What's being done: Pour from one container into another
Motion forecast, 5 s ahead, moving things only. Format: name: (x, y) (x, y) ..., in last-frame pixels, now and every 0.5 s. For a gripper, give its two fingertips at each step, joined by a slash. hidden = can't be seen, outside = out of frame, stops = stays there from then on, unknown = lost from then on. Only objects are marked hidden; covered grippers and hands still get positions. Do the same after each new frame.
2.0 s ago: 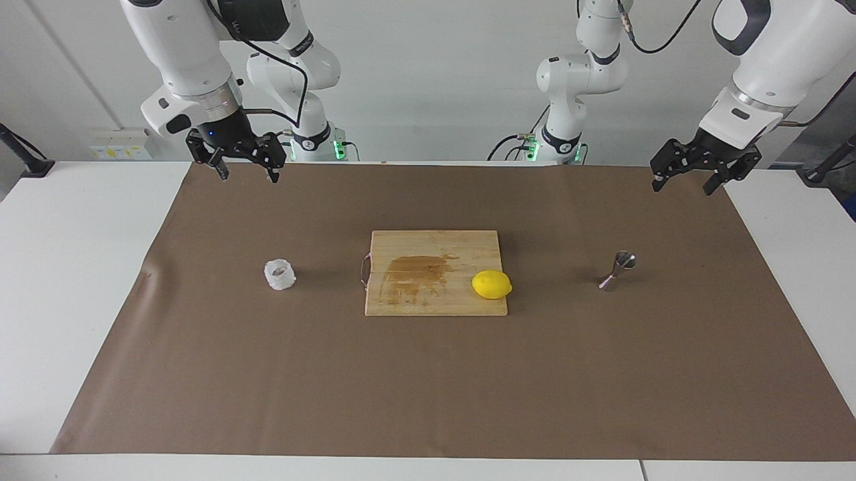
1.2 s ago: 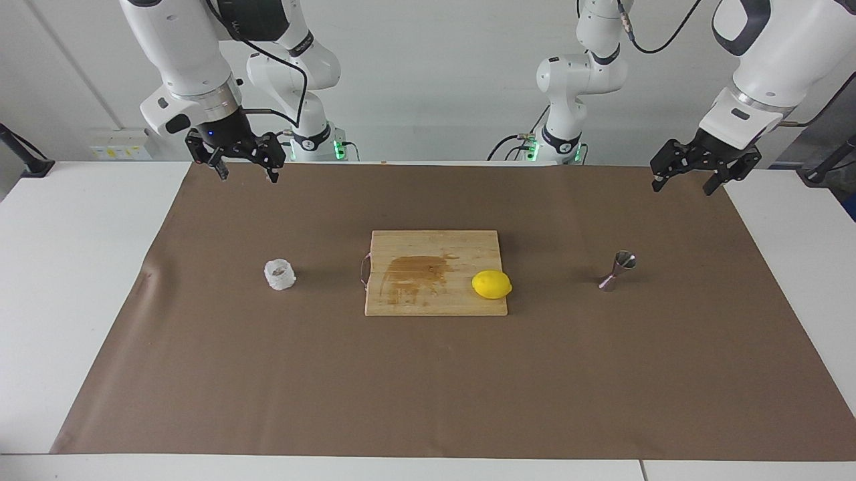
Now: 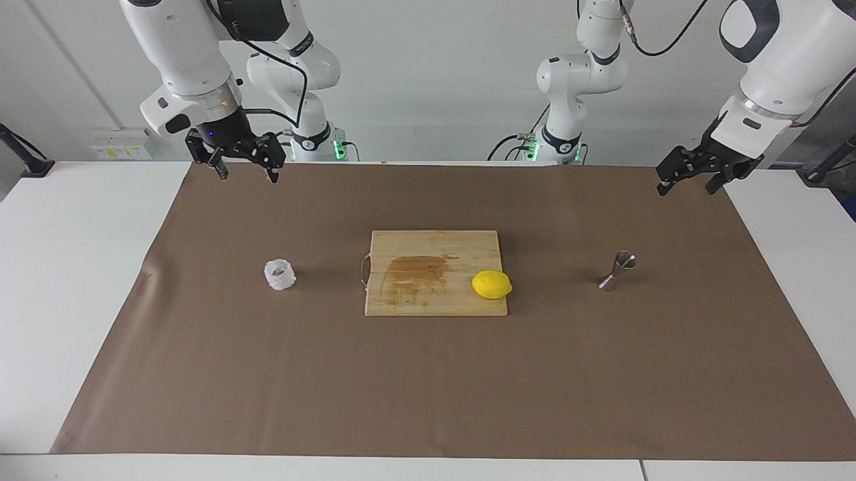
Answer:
robot's left gripper: (667, 191)/(711, 189) (685, 215)/(715, 201) (679, 243)/(695, 221) (673, 257)/(676, 231) (656, 270)/(657, 243) (633, 285)/(634, 256) (632, 283)/(632, 253) (629, 276)/(628, 245) (628, 278)/(626, 247) (626, 278)/(624, 249) (624, 276)/(622, 253)

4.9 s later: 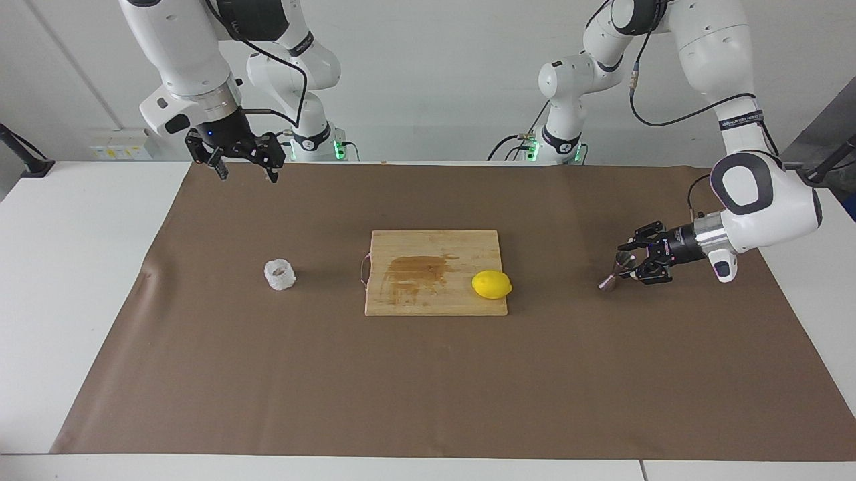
metal jigger: (617, 271) (617, 271) (617, 271) (617, 271) (613, 268) (556, 255) (482, 241) (424, 235) (412, 242) stops
robot's left gripper: (624, 276)/(622, 252) (624, 276)/(622, 254) (623, 275)/(622, 255) (623, 274)/(621, 257) (621, 272)/(619, 255) (568, 258)/(568, 239) (484, 244)/(486, 224) (422, 235)/(426, 217) (409, 245)/(415, 228) stops

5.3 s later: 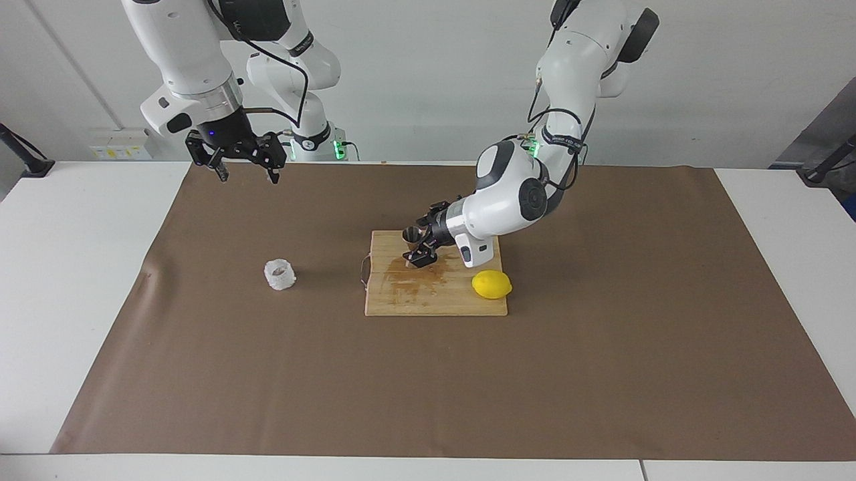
robot's left gripper: (407, 257)/(418, 227) (432, 261)/(447, 230) (509, 258)/(523, 226) (587, 249)/(606, 219) (629, 243)/(655, 220) (655, 233)/(688, 217) (653, 209)/(691, 198) (663, 202)/(704, 196) (665, 199)/(707, 195) (660, 198)/(705, 199) (651, 189)/(697, 190)
robot's right gripper: (227, 178)/(275, 180) (227, 188)/(276, 184) (226, 215)/(269, 195) (238, 241)/(260, 208) (253, 268)/(259, 235) (265, 280)/(266, 250) (277, 285)/(275, 256) (282, 282)/(280, 254) (277, 281)/(276, 252) stops

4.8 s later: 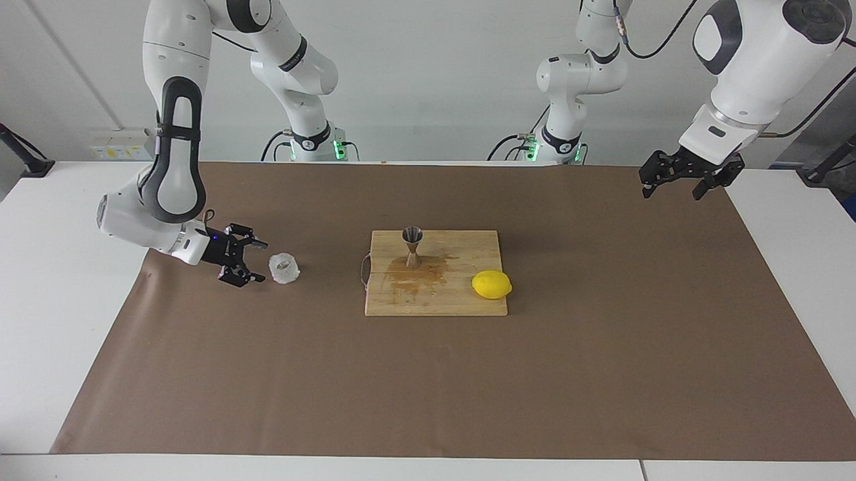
small translucent white cup: (284, 269) (284, 269) (284, 269) (284, 269) (284, 269) (285, 269) (284, 269) (295, 258) (312, 250) (341, 251) (366, 250)
robot's right gripper: (265, 279)/(267, 249) (277, 279)/(275, 250) (277, 282)/(275, 253) (283, 287)/(281, 257) (286, 287)/(284, 258) (294, 286)/(292, 260) (295, 281)/(294, 265) (293, 279)/(294, 262) (320, 264)/(321, 246) (346, 269)/(349, 251) (365, 268)/(368, 251)

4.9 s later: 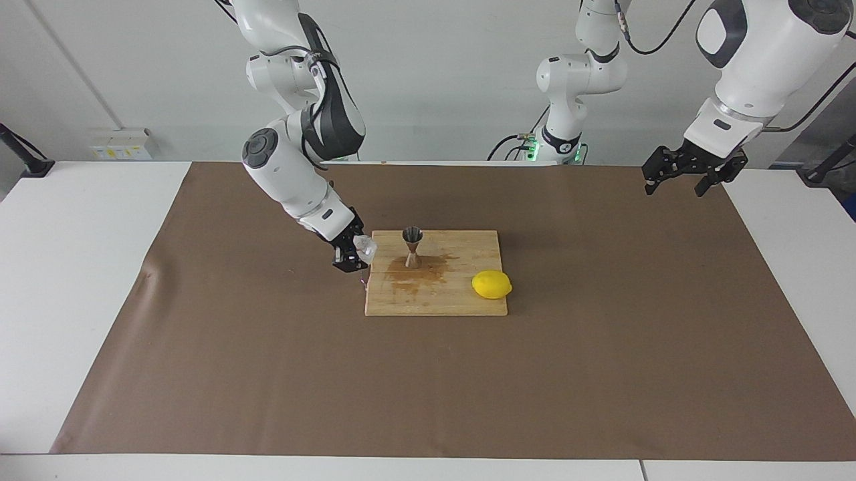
small translucent white cup: (362, 250) (377, 250) (385, 248) (385, 241) (386, 235) (389, 232) (387, 230) (388, 228) (392, 228) stops
robot's right gripper: (364, 268)/(366, 250) (375, 270)/(379, 252) (386, 266)/(390, 250) (382, 260)/(385, 243) (387, 254)/(390, 238) (387, 249)/(390, 235) (387, 246)/(387, 232) (388, 245)/(387, 232) (392, 245)/(391, 234) stops

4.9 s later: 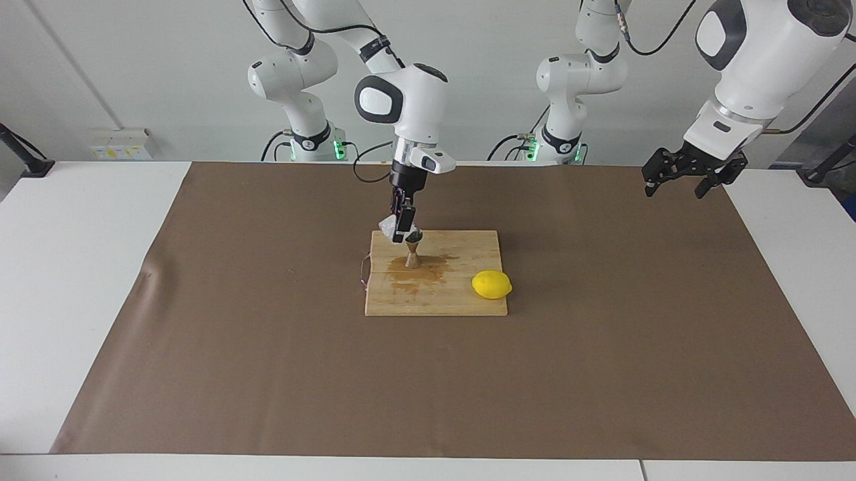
small translucent white cup: (397, 228) (395, 228) (395, 228) (395, 227) (395, 226) (397, 225) (399, 224) (393, 225) (376, 233) (344, 250) (317, 260)
robot's right gripper: (398, 243)/(395, 233) (396, 244)/(392, 235) (395, 244)/(391, 235) (396, 242)/(392, 234) (395, 242)/(391, 234) (396, 240)/(395, 232) (400, 238)/(400, 229) (393, 241)/(395, 230) (376, 251)/(379, 237) (341, 268)/(346, 252) (314, 279)/(320, 262)

